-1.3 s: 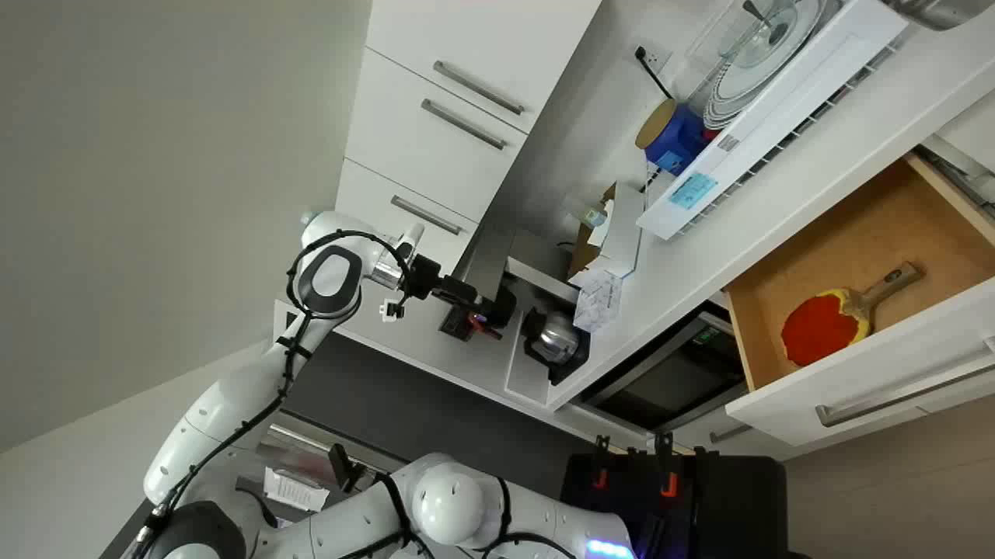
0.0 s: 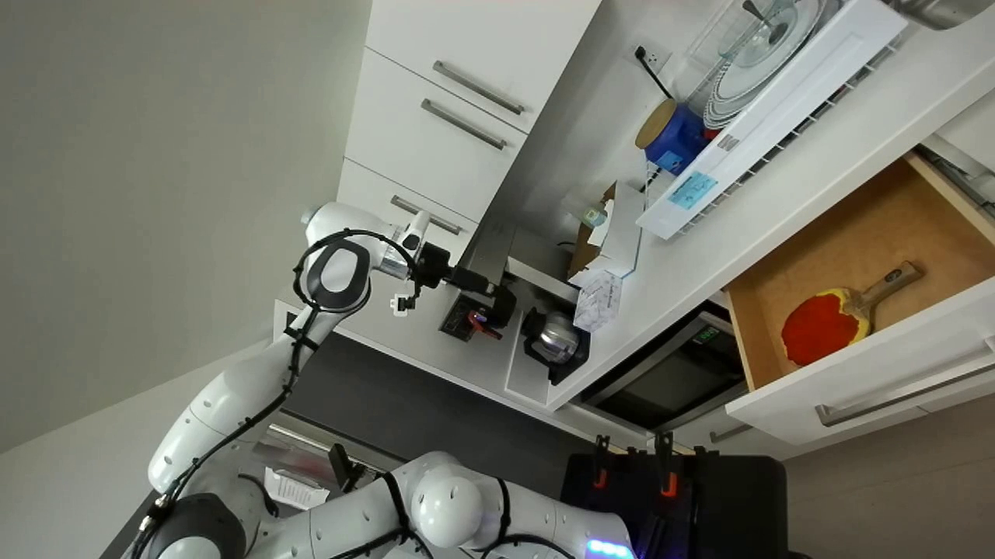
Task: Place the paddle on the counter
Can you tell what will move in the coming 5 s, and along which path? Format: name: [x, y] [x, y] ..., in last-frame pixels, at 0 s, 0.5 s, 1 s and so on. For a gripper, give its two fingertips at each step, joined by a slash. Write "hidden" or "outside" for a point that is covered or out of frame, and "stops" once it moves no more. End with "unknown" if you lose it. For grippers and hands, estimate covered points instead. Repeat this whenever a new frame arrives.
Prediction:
gripper: [505, 293]/[493, 293] [593, 265]/[579, 256] [630, 271]/[614, 261] [673, 278]/[658, 256] [761, 288]/[743, 255] [780, 291]/[763, 258] [794, 294]/[776, 260] [836, 301]/[816, 267] [869, 301]/[846, 266] [887, 301]/[862, 267] [894, 303]/[874, 277]

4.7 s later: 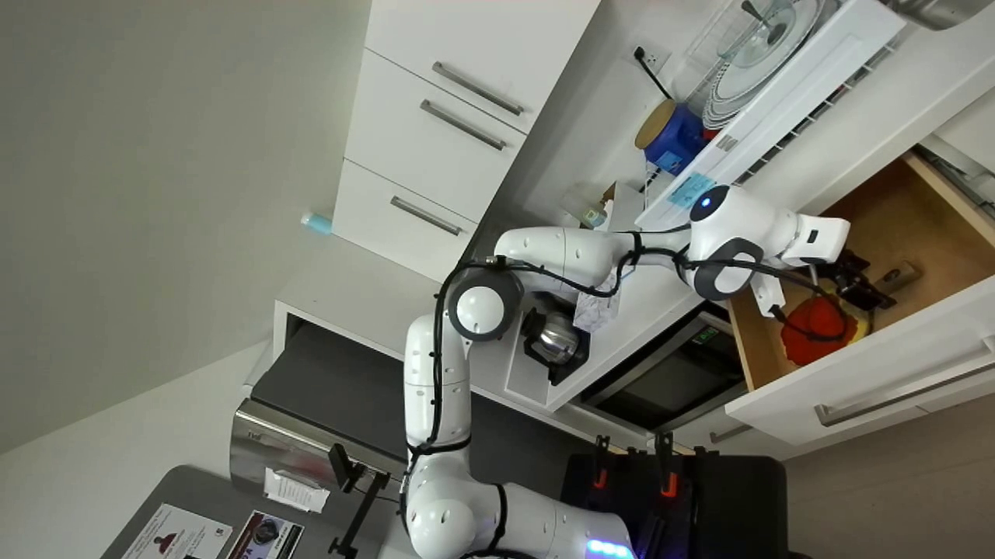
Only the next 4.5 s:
red table tennis paddle: [841, 317] [840, 316] [834, 310] [817, 300] [785, 287] [720, 281] [661, 279] [635, 286] [632, 296] [639, 297]
gripper: [892, 303]/[866, 269] [894, 299]/[880, 281] [891, 292]/[883, 281] [874, 279]/[866, 268] [842, 264]/[835, 253] [761, 258]/[757, 248] [689, 261]/[687, 251] [656, 270]/[654, 262] [659, 283]/[657, 275] [669, 286]/[666, 278]

